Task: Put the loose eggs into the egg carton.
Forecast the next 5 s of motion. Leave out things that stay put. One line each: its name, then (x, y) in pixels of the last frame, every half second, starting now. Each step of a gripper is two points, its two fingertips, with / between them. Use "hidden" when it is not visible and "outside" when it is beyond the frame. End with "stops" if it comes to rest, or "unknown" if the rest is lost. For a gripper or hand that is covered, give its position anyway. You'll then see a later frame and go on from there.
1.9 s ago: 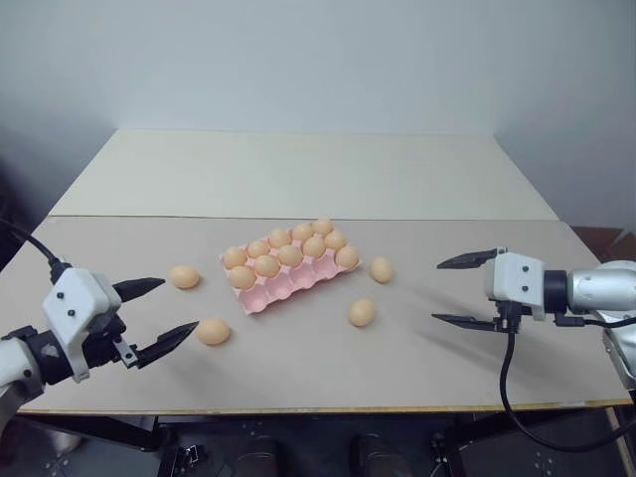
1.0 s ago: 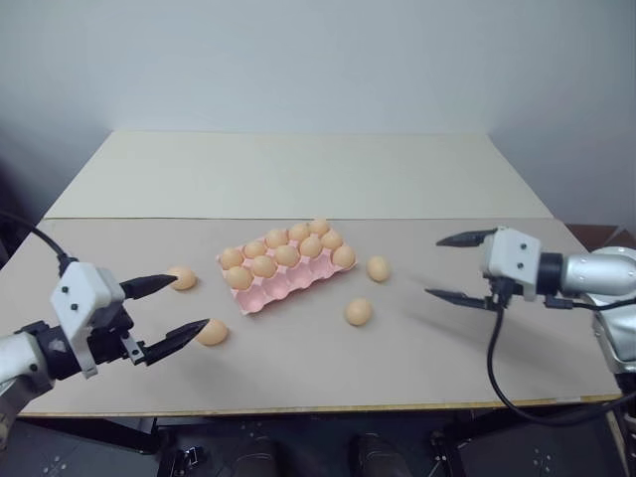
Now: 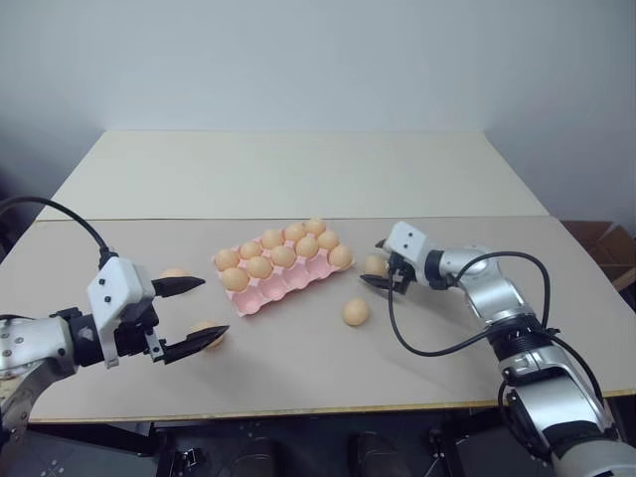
brown egg: (375, 266) (377, 265) (335, 250) (318, 257) (323, 264) stops
brown egg: (356, 312) (356, 312) (356, 312) (356, 312) (360, 314) (355, 312) (355, 313) (355, 313) (356, 314) (321, 280) (291, 255)
left gripper: (206, 281)/(230, 326) (206, 289)/(230, 334) (196, 288)/(221, 332) (191, 287)/(217, 331) (197, 283)/(222, 327) (210, 293)/(231, 338) (207, 294)/(228, 339) (204, 294)/(226, 339) (202, 294)/(224, 340) (197, 297)/(220, 343) (194, 302)/(217, 347)
right gripper: (375, 245)/(360, 276) (377, 253)/(365, 274) (334, 237)/(324, 261) (316, 229)/(304, 265) (341, 240)/(330, 281) (396, 281)/(387, 326) (381, 288)/(373, 326) (366, 294)/(360, 326) (355, 299)/(349, 325) (321, 265)/(315, 293) (292, 240)/(287, 272)

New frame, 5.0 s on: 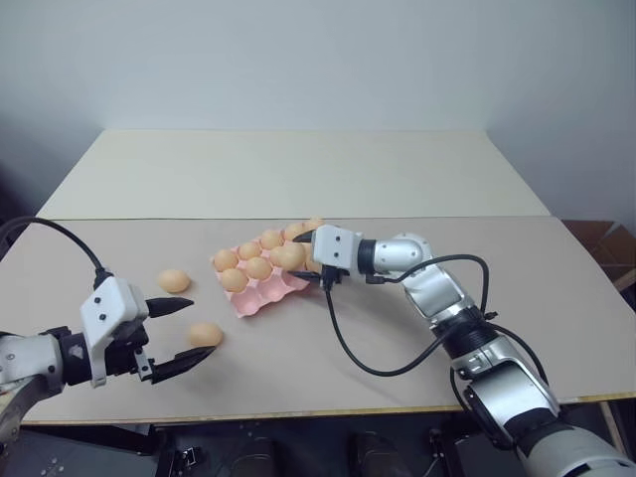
brown egg: (291, 255) (295, 272) stops
brown egg: (206, 335) (206, 335) (206, 335) (207, 335) (208, 335) (212, 330) (231, 308) (250, 286) (266, 269) (271, 281) (274, 288)
left gripper: (194, 302)/(217, 347) (194, 300)/(217, 346) (148, 319)/(178, 361) (144, 323)/(176, 359) (184, 316)/(213, 347) (221, 311)/(246, 337) (241, 291)/(262, 313) (262, 271)/(278, 289) (269, 255)/(283, 271) (229, 258)/(251, 281) (170, 270)/(203, 295)
right gripper: (292, 240)/(287, 272) (304, 246)/(300, 290) (339, 266)/(332, 312) (359, 281)/(349, 327) (363, 283)/(349, 328) (365, 281)/(349, 325) (364, 278)/(348, 322) (364, 276)/(346, 319) stops

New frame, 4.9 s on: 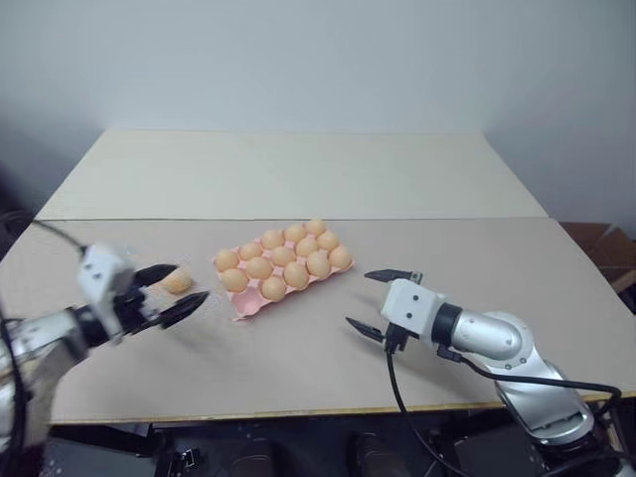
brown egg: (176, 281) (178, 279) (179, 278) (180, 277) (181, 278) (196, 276) (230, 277) (246, 293) (250, 300) stops
left gripper: (178, 266)/(210, 292) (137, 283)/(177, 304) (136, 282)/(178, 298) (163, 270)/(201, 280) (180, 266)/(209, 273) (203, 264)/(223, 273) (240, 264)/(257, 280) (243, 271)/(263, 293) (195, 287)/(218, 317) (149, 305)/(175, 343) (136, 310)/(165, 350)
right gripper: (364, 274)/(346, 317) (359, 273)/(344, 316) (358, 275)/(344, 318) (359, 279)/(345, 322) (360, 280)/(346, 323) (361, 278)/(346, 321) (367, 280)/(351, 321) (371, 282)/(354, 322) (395, 264)/(376, 308) (439, 267)/(428, 318) (457, 279)/(451, 333)

